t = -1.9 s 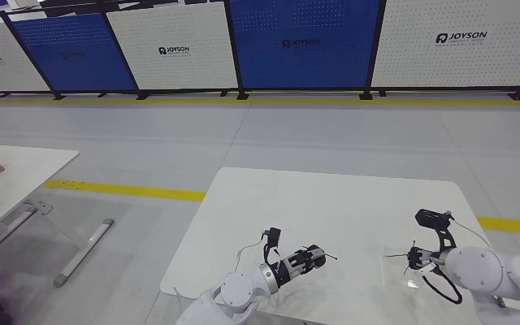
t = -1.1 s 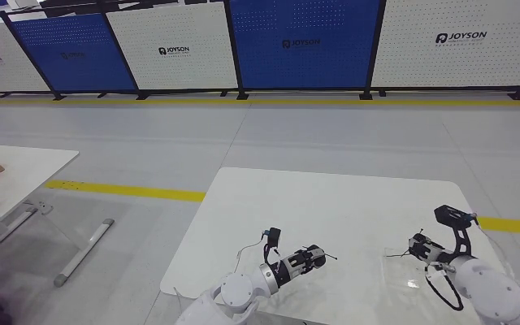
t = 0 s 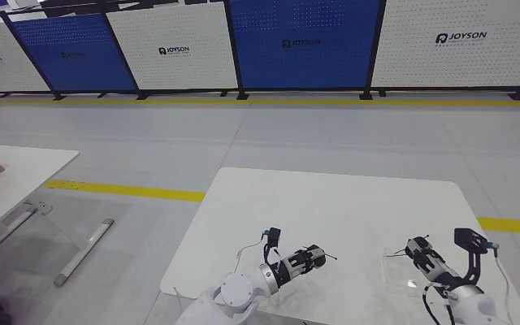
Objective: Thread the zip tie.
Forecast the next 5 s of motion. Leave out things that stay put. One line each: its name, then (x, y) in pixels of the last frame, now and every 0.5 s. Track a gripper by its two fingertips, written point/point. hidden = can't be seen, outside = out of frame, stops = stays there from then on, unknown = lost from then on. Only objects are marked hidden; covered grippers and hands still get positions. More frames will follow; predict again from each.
black zip tie: (320, 252) (320, 252) (320, 251) (321, 250) (324, 250) (325, 250) (328, 247) stops
black zip tie: (411, 245) (416, 244) (420, 242) (420, 242) (418, 243) (408, 245) (407, 246) (398, 249) (394, 251) (391, 252) (383, 253)
robot's left gripper: (324, 249)/(324, 249) (324, 249)/(324, 249) (324, 249)/(324, 249) (327, 246)/(327, 246) (330, 248)/(330, 248) (330, 248)/(330, 247) (333, 244)/(334, 244) stops
robot's right gripper: (407, 239)/(408, 240) (412, 235)/(413, 235) (417, 236)/(417, 236) (417, 236)/(417, 236) (417, 234)/(417, 235) (404, 238)/(404, 238) (404, 238)/(404, 238) (391, 244)/(391, 244) (391, 244)/(391, 244) (390, 244)/(390, 245) (376, 249)/(376, 249)

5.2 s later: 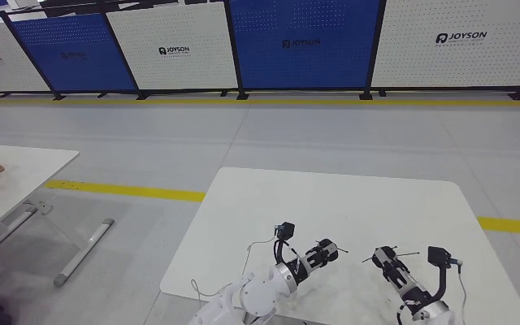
black zip tie: (379, 254) (371, 247) (366, 249) stops
robot's right gripper: (374, 248)/(375, 248) (367, 241)/(367, 242) (361, 242)/(362, 242) stops

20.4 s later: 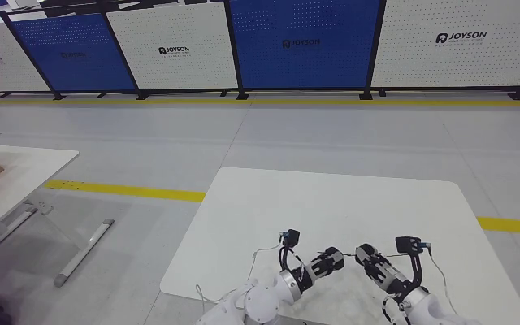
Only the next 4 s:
black zip tie: (333, 253) (331, 248) (328, 242) (329, 242) (330, 244) (331, 246) (332, 247) stops
black zip tie: (359, 254) (356, 247) (352, 240) (353, 239) (353, 240) (354, 241) (355, 242) (356, 243) (358, 245)
robot's left gripper: (343, 252)/(343, 252) (337, 241)/(337, 241) (336, 239)/(336, 238) (336, 239)/(336, 239) (337, 242)/(337, 242) (338, 244)/(338, 243) (339, 245)/(339, 244) (340, 245)/(340, 245) (342, 248)/(342, 248)
robot's right gripper: (354, 248)/(356, 248) (347, 253)/(374, 253) (349, 256)/(379, 250) (347, 260)/(380, 248) (348, 259)/(388, 242) (343, 262)/(384, 241) (340, 265)/(379, 240) (340, 263)/(377, 241) (343, 254)/(354, 246)

